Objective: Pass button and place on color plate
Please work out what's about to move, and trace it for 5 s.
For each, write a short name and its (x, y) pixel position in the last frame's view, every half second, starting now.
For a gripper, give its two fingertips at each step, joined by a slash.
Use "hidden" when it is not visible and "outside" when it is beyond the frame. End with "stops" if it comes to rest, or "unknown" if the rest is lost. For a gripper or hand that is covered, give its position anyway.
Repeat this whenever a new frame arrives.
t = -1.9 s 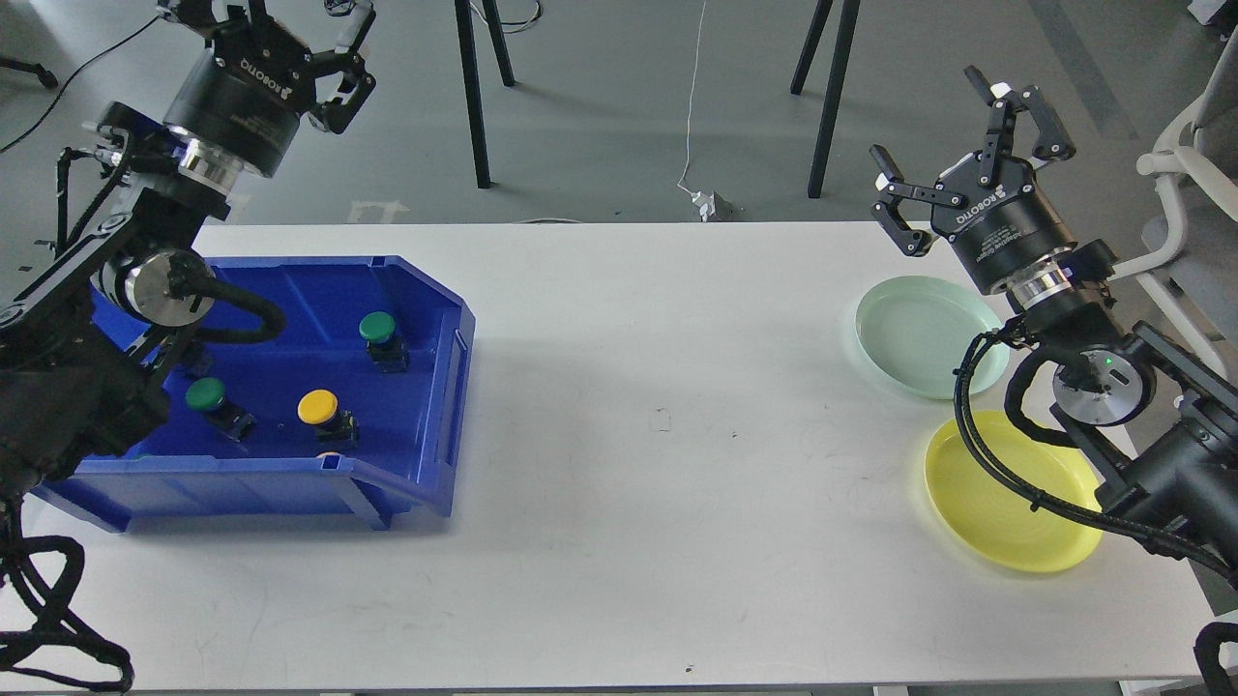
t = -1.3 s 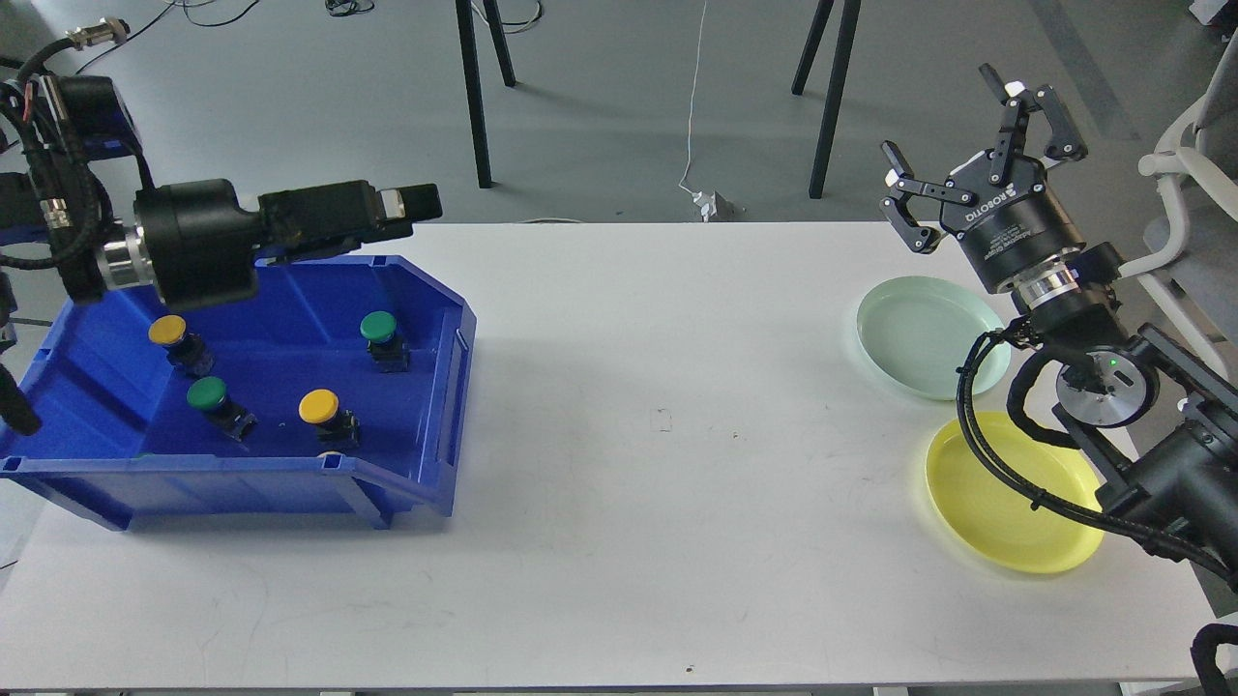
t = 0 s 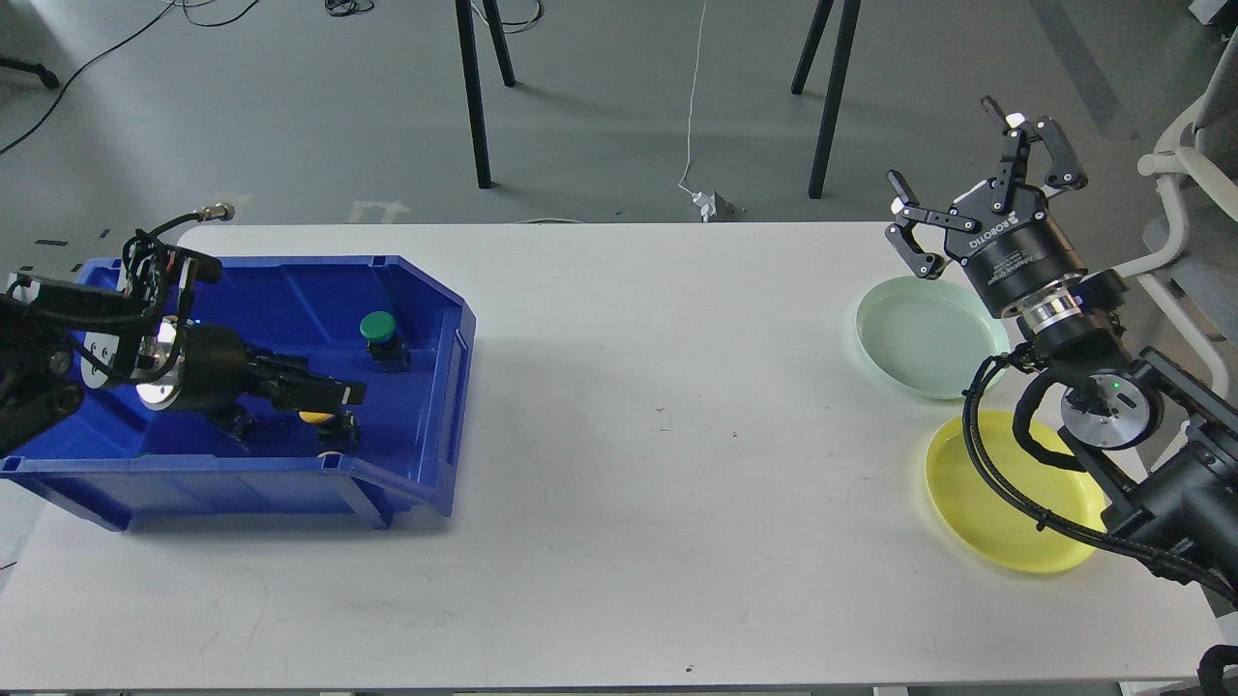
yellow push button: (327, 416) (327, 416) (328, 415) (333, 414) (333, 413) (336, 381) (365, 166) (695, 199) (715, 247) stops
robot's left gripper: (354, 393)/(298, 374) (359, 410)/(304, 391) (352, 410)/(299, 395) (344, 410)/(311, 398) (336, 403)/(327, 400) (331, 382)/(326, 380) (356, 114)/(351, 114) (680, 185)/(678, 191) (693, 221)/(691, 226) stops
robot's right gripper: (984, 102)/(896, 168) (984, 110)/(897, 175) (985, 113)/(898, 178) (987, 118)/(900, 182) (988, 122)/(902, 186) (993, 123)/(906, 187) (1064, 89)/(963, 148) (1048, 93)/(946, 166) (858, 219)/(791, 298) (808, 208)/(734, 286) (780, 199)/(720, 260)

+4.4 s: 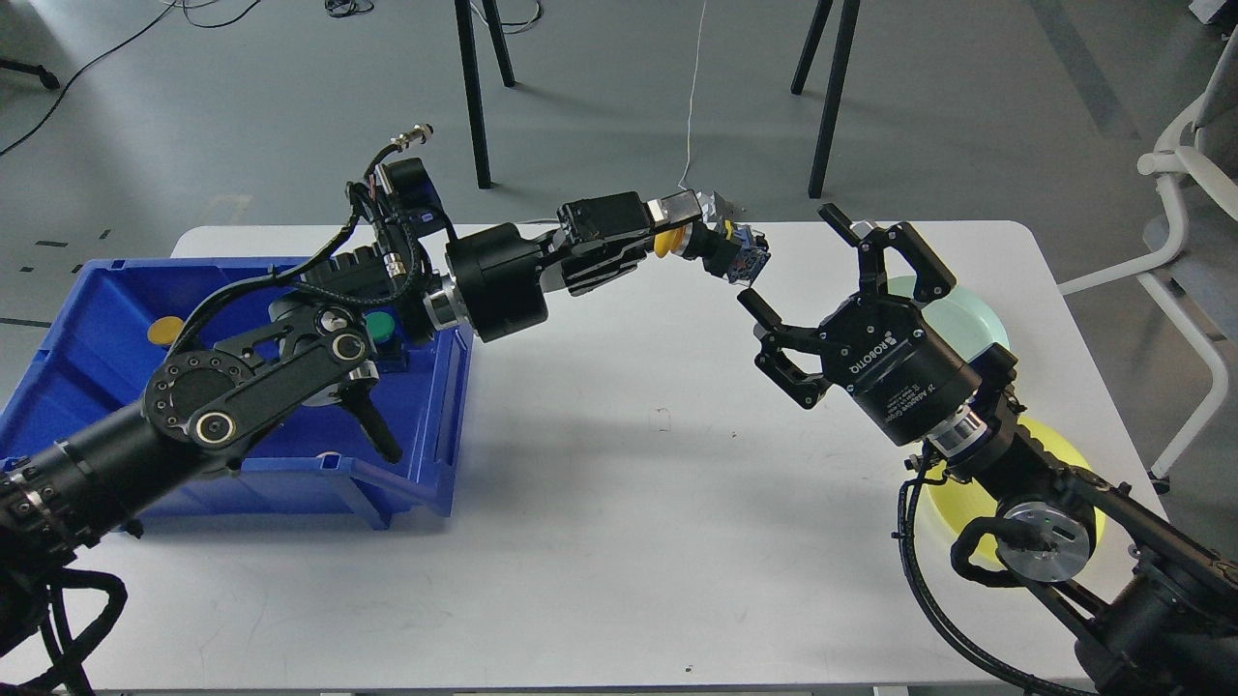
yellow push button: (712, 246) (712, 246) (709, 234) (703, 234) (691, 241) (752, 254) (982, 343) (1052, 443) (1057, 468) (1038, 473) (1031, 476)
robot's left gripper: (689, 222)/(687, 227) (689, 222)/(686, 227) (688, 220)/(686, 225) (688, 221)/(686, 227) (683, 196)/(670, 238) (670, 181)/(662, 230) (668, 180)/(660, 230) (667, 180)/(659, 231) (666, 182)/(658, 232) (658, 162)/(655, 222) (543, 79)/(568, 153)
robot's right gripper: (814, 208)/(740, 286) (782, 200)/(721, 264) (756, 209)/(722, 244) (725, 235)/(718, 242) (717, 247)/(715, 249) (809, 221)/(807, 222) (1014, 393)/(1013, 394) (1101, 479)/(1091, 483) (1096, 468)/(1054, 491) (1088, 455)/(1032, 486) (1080, 156)/(975, 209)

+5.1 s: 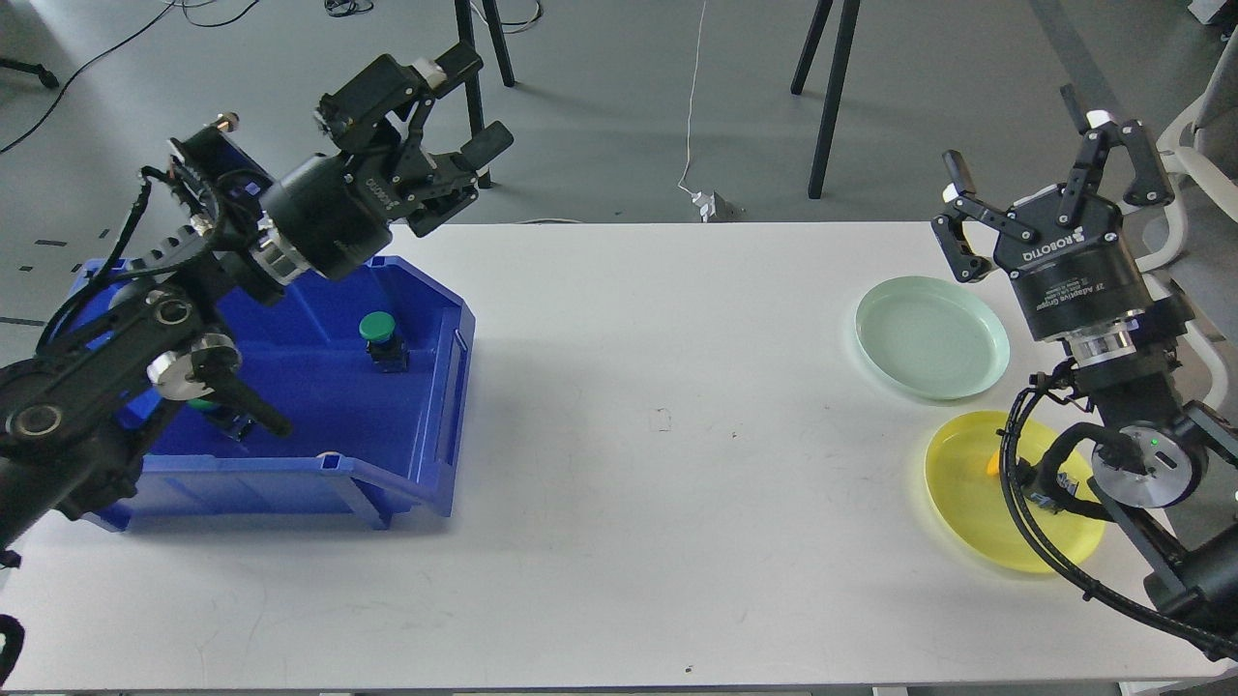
green push button: (220, 408) (220, 408) (220, 408) (220, 408) (220, 408) (220, 408) (222, 406) (221, 398) (243, 310) (539, 229) (672, 232)
robot's left gripper: (471, 69)/(503, 144) (338, 91)/(321, 130) (253, 323)/(192, 311) (250, 371)/(186, 360) (226, 391)/(159, 383) (233, 392)/(169, 384) (223, 404)/(180, 398) (209, 395)/(192, 393) (225, 282)/(209, 281) (542, 166)/(537, 177) (639, 233)/(635, 245)
robot's right gripper: (1063, 86)/(953, 147) (1009, 100)/(910, 160) (1012, 133)/(916, 191) (1018, 141)/(922, 199) (1020, 145)/(924, 202) (1022, 152)/(926, 209) (1025, 153)/(929, 209) (1024, 161)/(929, 217) (1035, 155)/(938, 210) (1103, 105)/(997, 173) (861, 207)/(808, 277)

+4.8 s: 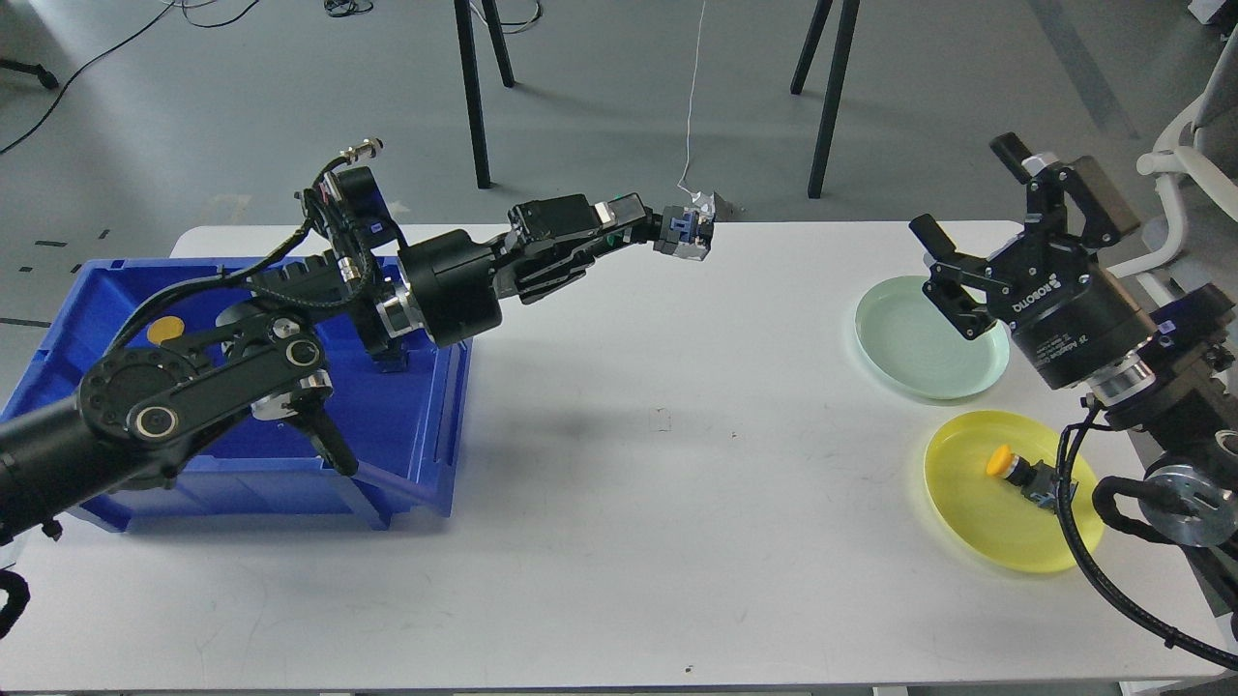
green push button: (667, 226) (679, 241) (680, 246) (678, 246) (677, 244) (675, 244) (700, 234) (912, 241) (993, 280) (965, 310) (956, 317)
robot's left gripper: (636, 226)/(632, 238) (645, 240)/(641, 253) (652, 242)/(647, 254) (648, 242)/(644, 255) (646, 240)/(642, 253) (642, 234)/(633, 267) (638, 228)/(626, 274) stops
robot's right gripper: (970, 159)/(901, 231) (785, 220)/(757, 278) (718, 218)/(701, 273) (698, 220)/(684, 266) (676, 233)/(670, 254) (669, 242)/(669, 246) (686, 248)/(685, 250) (973, 213)/(971, 215) (1001, 289)/(999, 292) (967, 303)/(956, 317) (971, 302)/(950, 330)

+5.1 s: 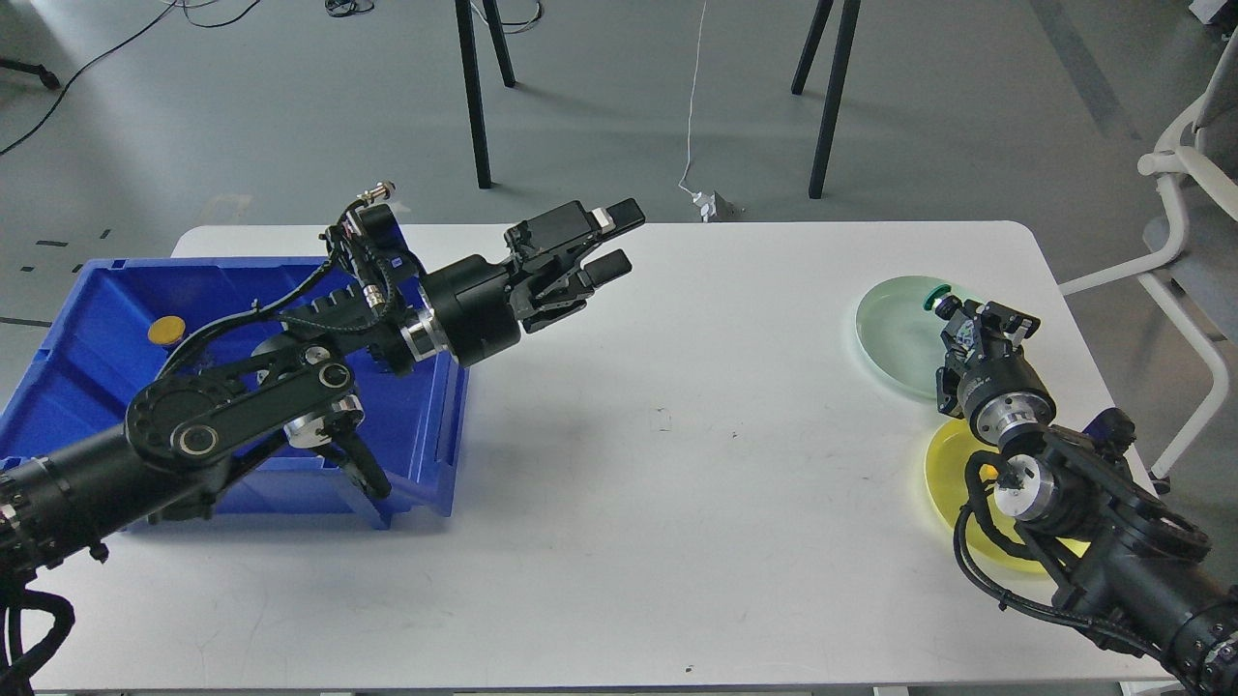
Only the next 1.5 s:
robot's left gripper: (634, 223)/(624, 272) (634, 223)/(624, 272) (486, 62)/(520, 143) (300, 50)/(369, 133)
robot's right gripper: (970, 302)/(949, 331) (965, 293)/(935, 333) (1009, 79)/(927, 149) (1026, 13)/(915, 94)

